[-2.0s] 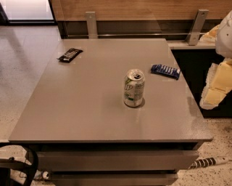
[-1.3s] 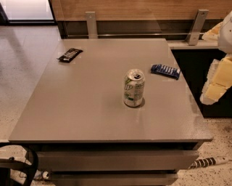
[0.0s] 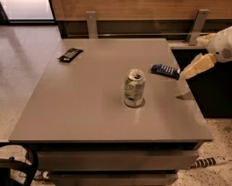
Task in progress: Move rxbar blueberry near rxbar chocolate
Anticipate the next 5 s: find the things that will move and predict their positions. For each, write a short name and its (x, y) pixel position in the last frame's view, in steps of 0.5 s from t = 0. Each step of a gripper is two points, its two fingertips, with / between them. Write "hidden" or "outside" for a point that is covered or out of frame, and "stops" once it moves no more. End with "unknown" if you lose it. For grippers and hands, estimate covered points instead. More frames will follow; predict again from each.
robot gripper: (182, 76)/(198, 40) (175, 83)/(191, 52) (173, 86)/(188, 57) (170, 86)/(183, 57) (166, 85)/(177, 56) (165, 86)/(175, 58) (163, 86)/(173, 60) (162, 85)/(172, 61) (160, 81)/(170, 61) (160, 77)/(166, 63) (161, 74)/(164, 65)

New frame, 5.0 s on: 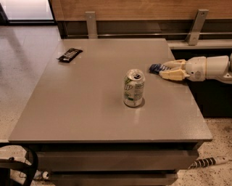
blue rxbar blueberry bar: (163, 70) (165, 64) (165, 49) (160, 38) (145, 30) (127, 32) (110, 35) (100, 36) (94, 38) (92, 41) (90, 43)
robot gripper: (161, 74)/(164, 65) (162, 68)/(165, 59) (163, 53)/(166, 44) (158, 42)/(161, 33) (143, 35)/(147, 25) (124, 37)/(128, 27) (107, 40)/(111, 29) (98, 41)/(101, 31) (91, 43)/(95, 32) (90, 46)/(93, 36) (87, 48)/(91, 39)

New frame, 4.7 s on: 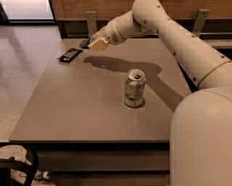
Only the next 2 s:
blue rxbar blueberry bar: (92, 42) (88, 43) (87, 44) (89, 49) (97, 61)
robot gripper: (90, 47)/(93, 38) (86, 48)/(90, 39) (85, 49)/(88, 40) (84, 52)/(89, 38) (83, 60)/(96, 30)

